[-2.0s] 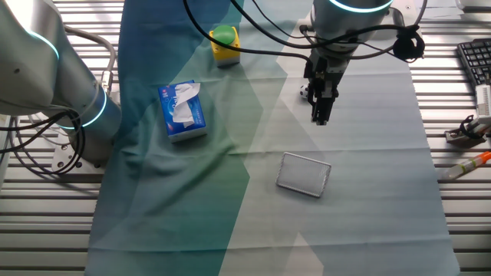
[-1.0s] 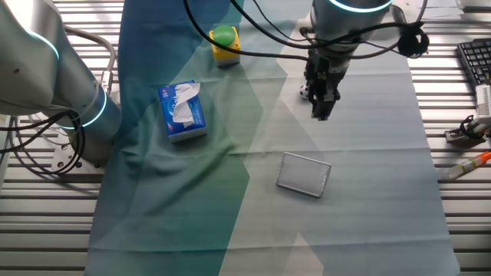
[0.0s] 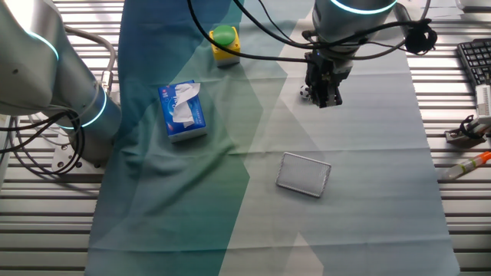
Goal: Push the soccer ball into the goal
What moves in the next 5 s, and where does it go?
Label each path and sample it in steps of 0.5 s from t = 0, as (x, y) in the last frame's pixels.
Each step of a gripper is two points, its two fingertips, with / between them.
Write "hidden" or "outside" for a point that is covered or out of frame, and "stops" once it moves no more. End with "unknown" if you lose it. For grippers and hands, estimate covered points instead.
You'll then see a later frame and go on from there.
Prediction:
gripper: (314, 100)/(314, 100) (314, 100)/(314, 100) (314, 100)/(314, 100) (321, 91)/(321, 91) stops

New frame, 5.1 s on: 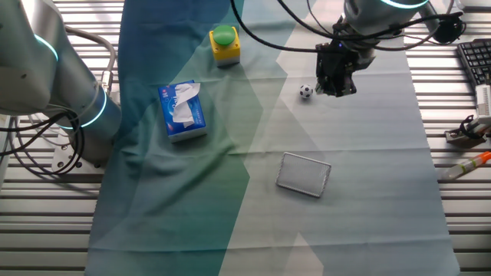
small black and white soccer ball: (306, 91) (306, 91) (306, 91) (306, 91) (306, 91) (306, 91) (306, 91) (306, 91) (306, 93) (311, 101) (313, 102)
gripper: (320, 90)/(320, 90) (317, 74)/(317, 74) (317, 58)/(317, 58) (312, 56)/(312, 56) (309, 64)/(309, 64) (308, 66)/(308, 66) (307, 69)/(307, 69) (305, 75)/(305, 75) (301, 84)/(301, 84) (299, 95)/(299, 95) (300, 92)/(300, 92)

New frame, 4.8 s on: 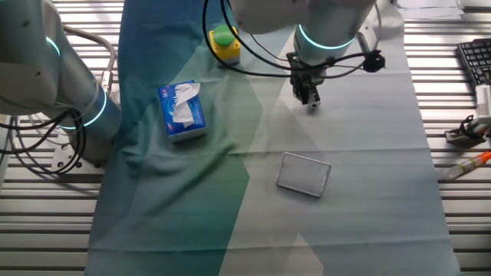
small black and white soccer ball: (314, 102) (313, 103) (312, 105) (312, 105) (313, 108) (316, 114) (319, 118) (320, 120) (321, 122) stops
gripper: (298, 94)/(298, 94) (305, 86)/(305, 86) (312, 86)/(312, 86) (316, 89)/(316, 89) (311, 97)/(311, 97) (312, 98)/(312, 98) (314, 98)/(314, 98) (316, 105)/(316, 105) (315, 112)/(315, 112) (315, 114)/(315, 114) (318, 111)/(318, 111)

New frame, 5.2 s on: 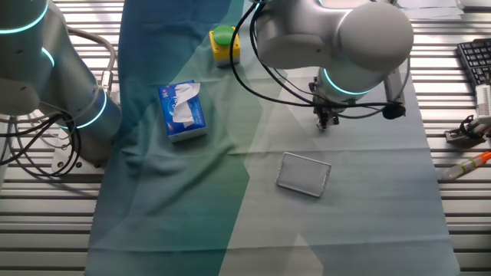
small black and white soccer ball: (322, 123) (322, 123) (322, 126) (321, 130) stops
gripper: (321, 110)/(321, 110) (328, 109)/(328, 109) (325, 113)/(325, 113) (321, 119)/(321, 119) (317, 122)/(317, 122) stops

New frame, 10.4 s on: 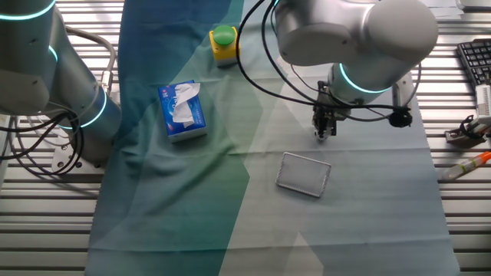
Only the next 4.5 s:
small black and white soccer ball: (321, 133) (321, 133) (320, 138) (319, 150) (319, 157) (319, 160) stops
gripper: (317, 122)/(317, 122) (322, 121)/(322, 121) (323, 126)/(323, 126) (318, 138)/(318, 138) (309, 152)/(309, 152) (310, 151)/(310, 151) (311, 147)/(311, 147) (315, 147)/(315, 147) stops

